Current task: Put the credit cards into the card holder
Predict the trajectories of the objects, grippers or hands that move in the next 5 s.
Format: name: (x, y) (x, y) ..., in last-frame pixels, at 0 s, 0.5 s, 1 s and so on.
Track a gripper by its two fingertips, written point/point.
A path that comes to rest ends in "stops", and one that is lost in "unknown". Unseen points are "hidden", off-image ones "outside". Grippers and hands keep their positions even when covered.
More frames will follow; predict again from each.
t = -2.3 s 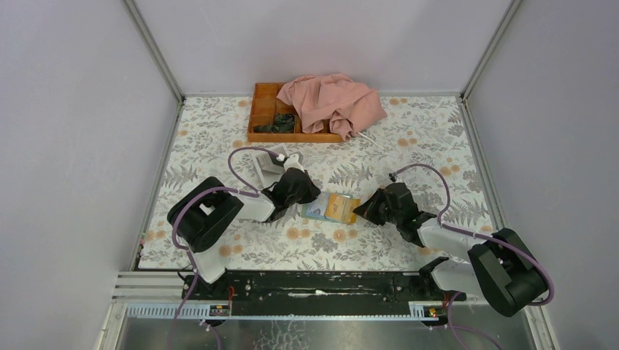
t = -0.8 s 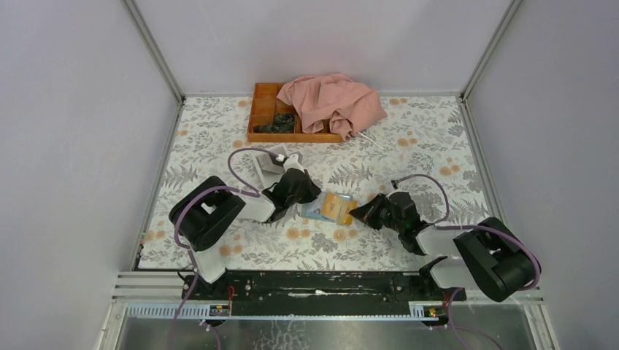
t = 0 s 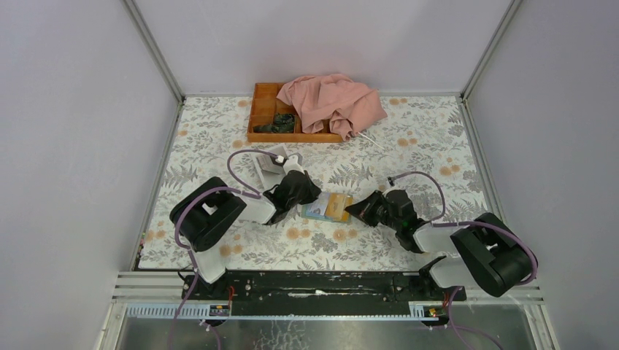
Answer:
teal and blue card holder: (327, 207) (326, 208) (317, 209) (311, 210) (309, 211) (307, 211) (307, 211) (309, 211) (312, 211) stops
orange credit card: (338, 207) (331, 200) (323, 206) (316, 207) (312, 208) (309, 209) (307, 210) (307, 211) (307, 210) (309, 210) (312, 210)
robot's left gripper: (319, 191)/(319, 191) (316, 194)/(316, 194) (297, 205)/(298, 204) (289, 210)/(292, 209) (284, 203)/(290, 201) (277, 214)/(279, 213) (278, 218)/(278, 218) (283, 214)/(283, 214) (286, 212)/(286, 212) (289, 212)/(289, 212) (294, 214)/(294, 214)
robot's right gripper: (346, 208)/(346, 208) (338, 199)/(338, 199) (336, 206)/(336, 206) (329, 204)/(329, 204) (322, 203)/(322, 203) (319, 205)/(319, 205) stops

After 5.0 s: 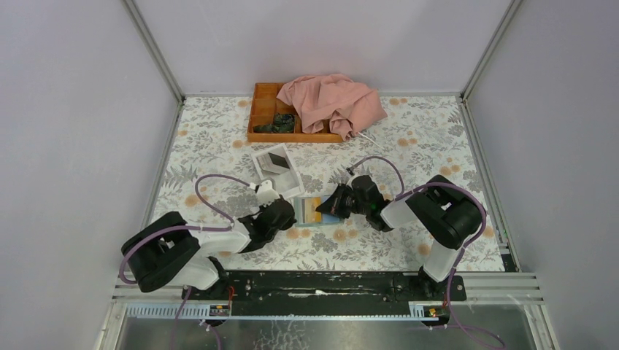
teal and blue card holder: (317, 211) (319, 210) (322, 209) (324, 208) stops
robot's left gripper: (294, 214)/(294, 214) (297, 215)/(297, 215) (298, 213)/(298, 213) (300, 212)/(300, 212) (302, 212)/(302, 212) (306, 210)/(306, 210) (307, 208)/(307, 208) (304, 208)/(304, 208) (298, 212)/(298, 212) (293, 210)/(294, 210) (261, 196)/(282, 187)
robot's right gripper: (317, 209)/(317, 209) (316, 210)/(316, 210) (314, 207)/(317, 208) (314, 206)/(323, 208) (316, 206)/(327, 207) (318, 205)/(329, 205) (317, 205)/(328, 204) (316, 204)/(328, 203) (316, 204)/(329, 202) (318, 196)/(322, 195) (288, 171)/(299, 166)

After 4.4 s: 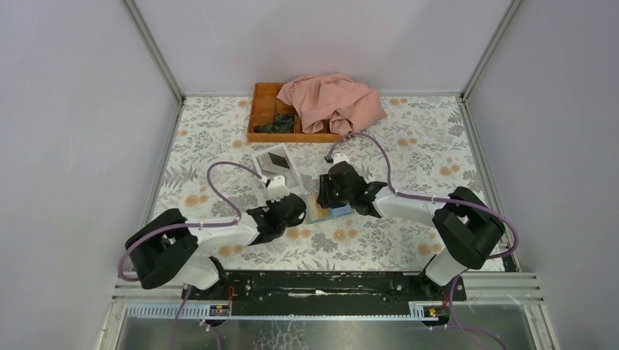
robot's left gripper: (295, 213)/(295, 213) (271, 197)/(286, 192) (241, 190)/(260, 176) (240, 193)/(256, 178) (242, 193)/(257, 178) stops
robot's right gripper: (318, 200)/(326, 199) (298, 178)/(309, 175) (271, 168)/(282, 162) (262, 164)/(273, 159) (264, 164)/(275, 159) (265, 164)/(276, 159) (265, 163)/(273, 160) (265, 163)/(272, 161) (264, 163)/(271, 161) (263, 163)/(268, 161) (273, 157)/(273, 157)

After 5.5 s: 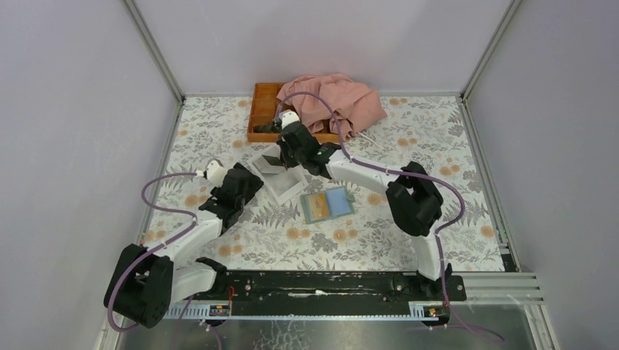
black credit card: (277, 161) (296, 168) (320, 199) (330, 219) (328, 225) (327, 225) (327, 214) (323, 201) stops
robot's left gripper: (243, 192)/(257, 177) (250, 179)/(266, 166) (298, 181)/(308, 181) (318, 201)/(321, 207) (325, 217)/(326, 220) (328, 224)/(328, 224) (326, 206)/(326, 206) (320, 198)/(320, 198) stops
robot's right gripper: (286, 155)/(286, 155) (301, 165)/(301, 165) (329, 199)/(329, 199) (340, 216)/(340, 216) (337, 220)/(337, 220) (337, 219)/(337, 219) (339, 208)/(348, 207) (349, 195)/(360, 194) stops

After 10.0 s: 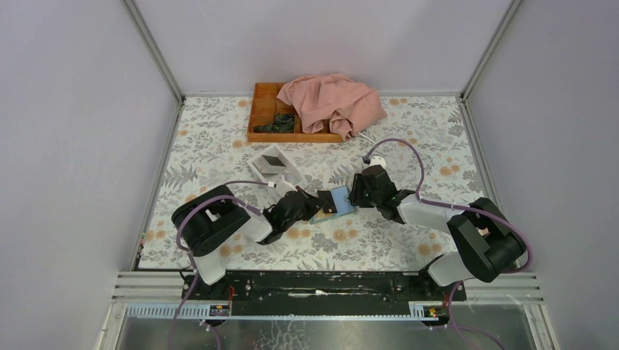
robot's left gripper: (325, 200)/(325, 200) (327, 200)/(327, 200) (329, 200)/(329, 200) (333, 198)/(333, 198) (333, 203)/(337, 199) (329, 204)/(336, 199) (330, 204)/(340, 197) (330, 204)/(340, 197) (332, 206)/(342, 196) (337, 207)/(345, 196) (339, 207)/(346, 195)
robot's right gripper: (350, 196)/(358, 197) (350, 196)/(359, 196) (350, 197)/(358, 198) (349, 198)/(358, 198) (348, 198)/(357, 198) (347, 197)/(355, 197) (346, 197)/(355, 197) (343, 195)/(359, 195) (347, 204)/(362, 203) (340, 211)/(356, 208) (339, 211)/(357, 207)

